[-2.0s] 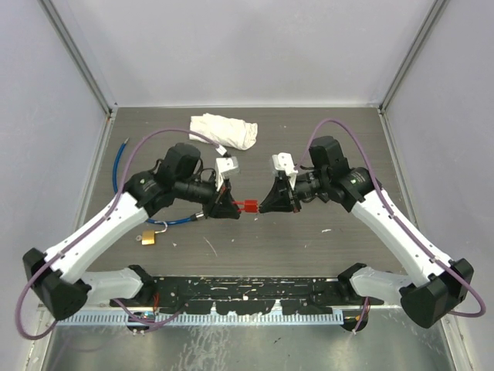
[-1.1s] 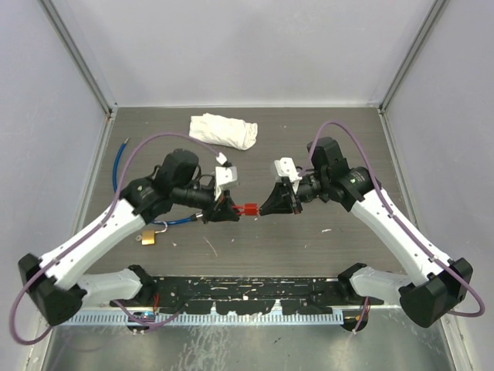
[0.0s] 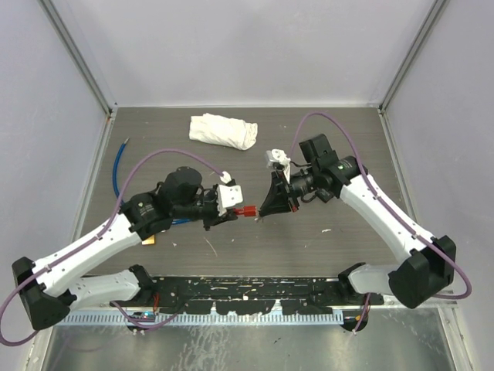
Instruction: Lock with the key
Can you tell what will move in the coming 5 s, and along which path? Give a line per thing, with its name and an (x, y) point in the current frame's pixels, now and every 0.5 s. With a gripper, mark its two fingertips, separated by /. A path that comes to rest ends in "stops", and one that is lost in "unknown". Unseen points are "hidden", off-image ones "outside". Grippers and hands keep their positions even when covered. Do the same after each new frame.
robot's left gripper: (235, 213)/(236, 215) (232, 209)/(233, 212) (242, 214)/(242, 216) (237, 214)/(237, 216) (233, 221)/(233, 223) (231, 217)/(231, 219) (236, 217)/(237, 219) (236, 218)/(236, 220) (235, 218)/(235, 220) (229, 217)/(229, 219) (242, 227)/(241, 229)
robot's right gripper: (261, 212)/(261, 212) (258, 203)/(258, 203) (268, 204)/(268, 204) (265, 210)/(265, 210) (278, 204)/(278, 204) (271, 229)/(267, 204) (256, 228)/(251, 208) (252, 222)/(249, 210) (253, 216)/(252, 215) (250, 223)/(249, 221) (263, 223)/(263, 221)

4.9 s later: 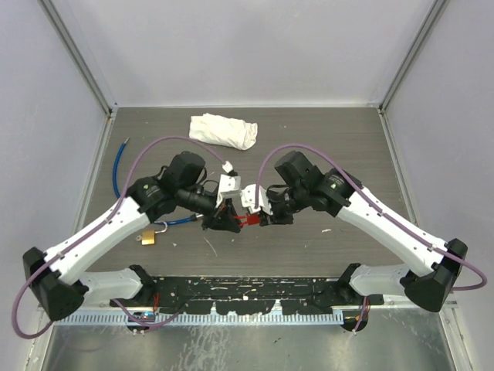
red cable padlock with key: (248, 220) (246, 212) (246, 213) (246, 214) (246, 210) (251, 209) (245, 218) (244, 211) (262, 185) (270, 185) (271, 188)
robot's left gripper: (240, 227)/(240, 229) (237, 215)/(237, 217) (240, 223)/(240, 225) (235, 216)/(235, 218) (239, 222)/(240, 224) (242, 218)/(242, 220) (235, 225)/(236, 227) (232, 219)/(233, 221) (268, 191)/(269, 191) (260, 167)/(274, 168) (220, 154)/(244, 157)
robot's right gripper: (261, 223)/(260, 221) (259, 225)/(258, 224) (262, 221)/(262, 219) (260, 221)/(260, 220) (264, 223)/(263, 221) (269, 216)/(268, 214) (277, 216)/(277, 214) (288, 195)/(289, 193) (285, 176)/(286, 176) (285, 170)/(292, 164) (292, 162)/(300, 151)

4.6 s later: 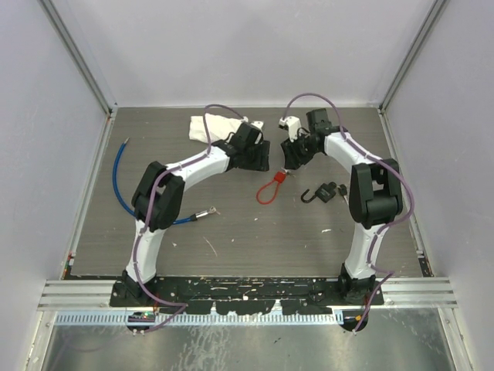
robot's left gripper: (254, 166)/(267, 167) (215, 156)/(239, 160) (201, 193)/(223, 192) (186, 208)/(204, 203) (157, 223)/(169, 219) (161, 224)/(171, 221) (165, 224)/(172, 221) (169, 229)/(175, 227) (157, 228)/(171, 223) (159, 232)/(169, 229) (162, 221)/(174, 219)
robot's right gripper: (286, 167)/(293, 161) (290, 172)/(298, 159) (292, 192)/(298, 178) (296, 193)/(302, 179) stops

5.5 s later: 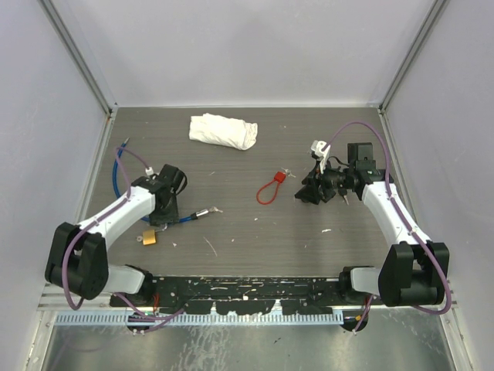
brass padlock: (151, 236) (151, 235) (151, 235) (154, 234) (161, 234) (205, 229) (237, 224) (258, 215) (261, 215) (263, 206) (265, 204)
robot's left gripper: (159, 225)/(170, 223) (160, 231)/(169, 230) (160, 227)/(169, 226) (158, 221)/(167, 221) (168, 222)/(169, 222) (212, 215)/(214, 215) (246, 210)/(247, 209) (264, 202)/(265, 201) (265, 200)/(266, 200) (250, 190)/(264, 185) (220, 205)/(236, 209)
robot's right gripper: (296, 195)/(302, 182) (296, 195)/(303, 182) (296, 196)/(302, 183) (296, 196)/(302, 184) (296, 196)/(302, 184) (272, 209)/(274, 200) (256, 226)/(259, 212) (253, 222)/(260, 210) (257, 217)/(259, 215) (259, 213)/(261, 211) (264, 207)/(264, 204)

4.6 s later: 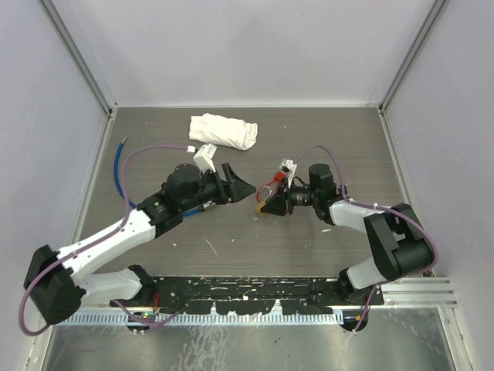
brass padlock: (264, 202) (266, 204) (266, 202) (265, 198) (264, 197) (251, 200) (245, 215) (250, 227) (254, 226) (263, 229) (268, 234)
robot's left gripper: (241, 189)/(255, 187) (221, 205)/(237, 212) (244, 211)/(260, 234) (256, 193)/(272, 210) (262, 196)/(271, 205) (241, 194)/(251, 205) (243, 220)/(247, 234) (253, 226)/(255, 241) (253, 223)/(256, 240) (243, 218)/(253, 245) (261, 226)/(267, 245)
robot's right gripper: (261, 209)/(263, 206) (264, 208)/(265, 205) (264, 208)/(264, 205) (263, 205)/(264, 203) (263, 203)/(264, 201) (272, 200)/(273, 189) (281, 216)/(273, 186) (268, 222)/(260, 206) (264, 220)/(264, 218) (273, 227)/(272, 225) (274, 228)/(274, 226)

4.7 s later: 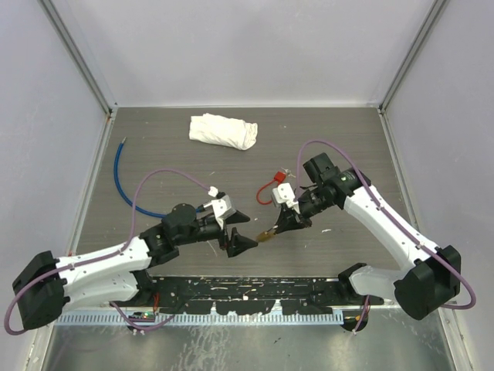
brass padlock: (267, 235) (269, 234) (271, 233) (268, 235) (264, 239) (260, 238) (256, 236) stops
robot's left gripper: (250, 219)/(258, 242) (270, 231)/(274, 243) (271, 233)/(273, 237) (267, 235)/(268, 240) (263, 236)/(264, 240) (261, 234)/(262, 238) (258, 236)/(259, 240) stops
robot's right gripper: (275, 231)/(274, 229) (275, 228)/(275, 227) (277, 227)/(277, 226) (274, 235)/(273, 233) (268, 237)/(267, 236) (264, 237)/(264, 235) (259, 237)/(259, 235) (260, 234)/(259, 232) (263, 233)/(262, 226) (265, 232)/(265, 231) (262, 233)/(262, 232)

